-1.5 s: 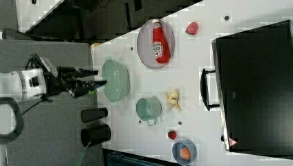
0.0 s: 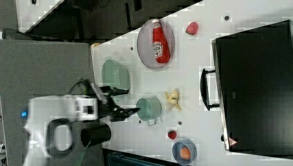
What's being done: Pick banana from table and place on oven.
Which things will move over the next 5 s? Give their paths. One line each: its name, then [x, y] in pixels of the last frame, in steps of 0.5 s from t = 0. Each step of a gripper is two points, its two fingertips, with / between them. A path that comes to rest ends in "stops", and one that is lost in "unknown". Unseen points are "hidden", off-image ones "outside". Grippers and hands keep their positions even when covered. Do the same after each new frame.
peeled toy banana: [173, 100] [173, 100] [172, 98] [170, 96] [159, 93] [137, 90] [141, 89] [165, 88] [191, 88] [229, 91] [246, 93]
black two-finger gripper: [129, 92]/[140, 109] [147, 91]/[158, 107] [156, 93]/[166, 105] [162, 96]/[170, 103] [154, 97]/[162, 102] [132, 94]/[141, 100] [135, 94]/[146, 99] [158, 94]/[170, 100] [183, 94]/[196, 102] [220, 97]/[236, 108] [219, 94]/[238, 107]

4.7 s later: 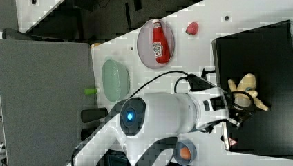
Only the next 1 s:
black two-finger gripper: [236, 99]/[253, 111] [205, 91]/[225, 104] [182, 85]/[204, 98]

